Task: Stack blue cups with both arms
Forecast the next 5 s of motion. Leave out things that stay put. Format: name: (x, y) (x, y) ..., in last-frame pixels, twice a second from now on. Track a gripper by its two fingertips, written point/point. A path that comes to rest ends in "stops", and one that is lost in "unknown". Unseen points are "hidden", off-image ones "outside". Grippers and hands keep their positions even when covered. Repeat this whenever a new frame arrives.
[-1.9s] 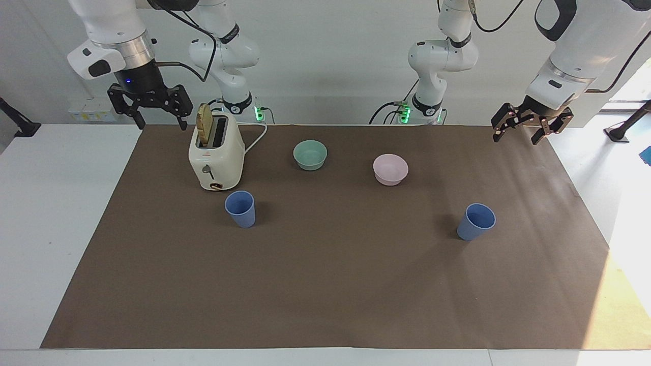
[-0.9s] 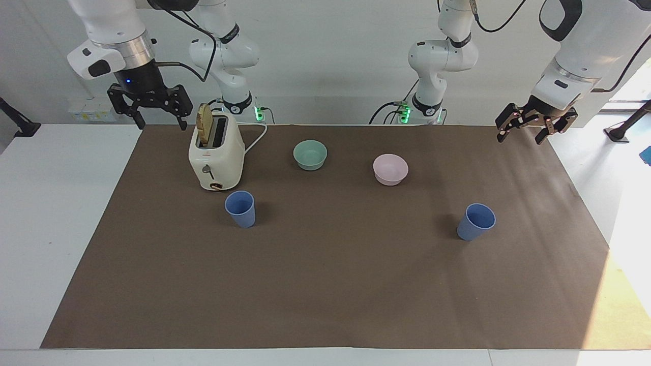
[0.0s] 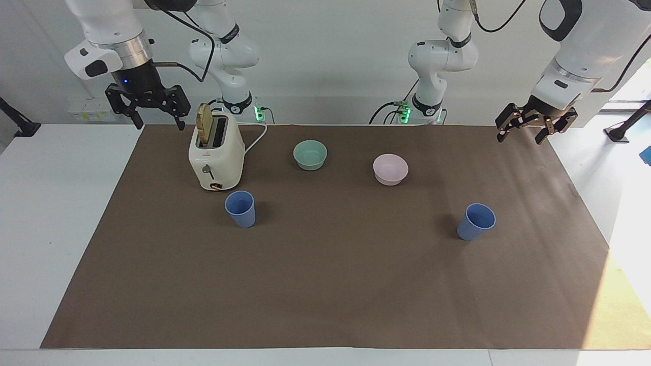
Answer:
robot's left gripper: (502, 139)/(537, 140) (502, 139)/(537, 140) (503, 140)/(538, 142) (503, 141)/(539, 142) (503, 141)/(539, 142) (503, 141)/(539, 142) (503, 141)/(539, 142) (505, 143)/(541, 144) (503, 162)/(538, 163) (499, 188)/(533, 188) (503, 202)/(532, 202)

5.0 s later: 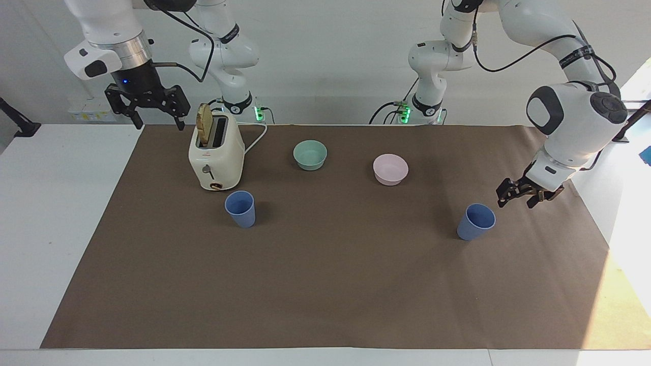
blue cup: (476, 222) (476, 222) (476, 221) (448, 218) (395, 210) (354, 206) stops
robot's left gripper: (503, 203)/(531, 204) (493, 217)/(512, 218) (491, 218)/(498, 218) (469, 216)/(470, 216) (401, 205)/(402, 205) (367, 202)/(369, 202) (364, 201)/(388, 201) (412, 176)/(442, 178) (465, 160)/(499, 163) (489, 152)/(524, 155) (494, 143)/(529, 146)
robot's right gripper: (142, 127)/(181, 128) (142, 127)/(181, 128) (142, 127)/(181, 128) (142, 127)/(181, 128) (142, 127)/(181, 128) (142, 127)/(181, 128) (142, 127)/(181, 128) (142, 127)/(181, 128) (150, 133)/(188, 134) (181, 176)/(214, 175) (204, 196)/(235, 193)

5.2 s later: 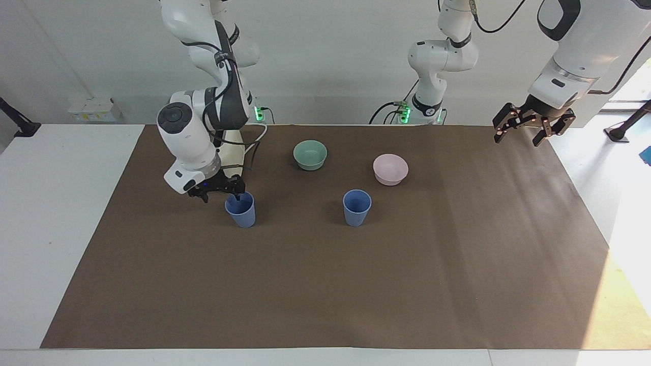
blue cup: (240, 208) (240, 208) (249, 203) (283, 178) (334, 156) (357, 163) (357, 178) (356, 182) stops
robot's right gripper: (208, 201)/(237, 199) (219, 205)/(234, 204) (232, 204)/(233, 204) (265, 172)/(267, 172) (322, 144)/(323, 144) (341, 158)/(343, 158) (343, 173)/(344, 173) stops

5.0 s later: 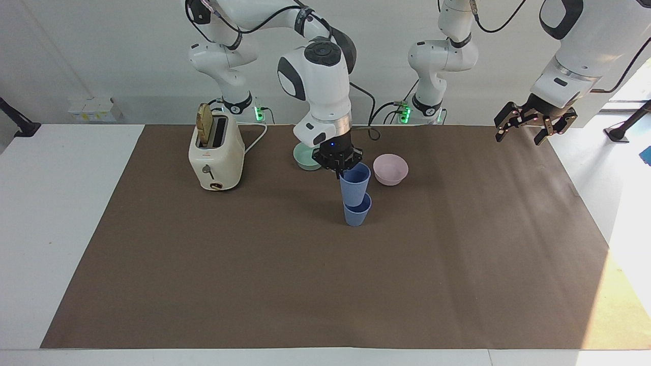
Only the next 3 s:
blue cup: (354, 184) (357, 189) (355, 193) (358, 204) stops
robot's right gripper: (339, 177)/(340, 177) (342, 183)/(343, 183) (341, 184)/(344, 184) (326, 181)/(354, 182) (264, 163)/(299, 161) (198, 133)/(237, 129) (184, 138)/(222, 134)

